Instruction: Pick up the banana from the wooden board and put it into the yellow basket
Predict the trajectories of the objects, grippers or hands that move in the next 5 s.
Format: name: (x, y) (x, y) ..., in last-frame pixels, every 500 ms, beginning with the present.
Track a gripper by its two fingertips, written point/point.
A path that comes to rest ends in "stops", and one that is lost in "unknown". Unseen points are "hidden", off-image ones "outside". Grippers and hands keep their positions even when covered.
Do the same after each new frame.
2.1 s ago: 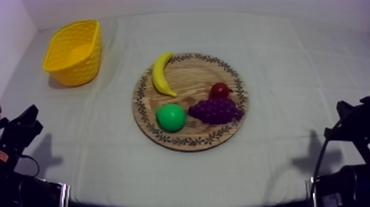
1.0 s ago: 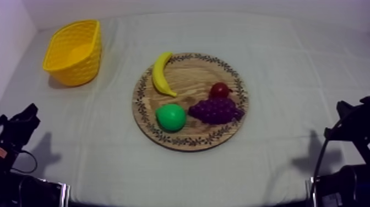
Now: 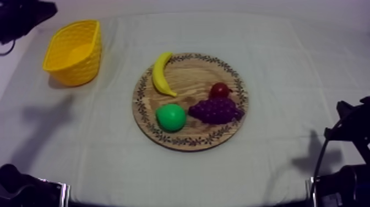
yellow banana: (161, 75) (161, 75) (161, 75) (161, 75) (161, 75) (161, 75) (161, 75) (161, 75) (161, 75) (160, 73) (143, 49)
robot's left gripper: (54, 12)/(55, 11) (102, 9)/(103, 8) (120, 31)/(123, 31) (114, 44)/(139, 39) (117, 54)/(144, 52) (124, 63)/(151, 59) (137, 70)/(163, 69) (145, 74)/(172, 74) (152, 76)/(171, 77) (155, 77)/(169, 79) (137, 49)/(153, 49)

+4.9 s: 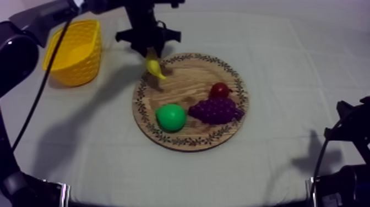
yellow banana: (154, 57) (102, 27) (69, 35) (71, 45) (74, 51) (76, 57) stops
robot's left gripper: (146, 57)/(160, 58) (89, 29)/(104, 26) (60, 43)/(73, 38) (65, 53)/(78, 48) (67, 56)/(83, 50) (68, 46)/(74, 44) (58, 34)/(58, 34) (29, 66)/(29, 66) (29, 105)/(29, 105) (31, 109)/(31, 109) (35, 111)/(35, 111)

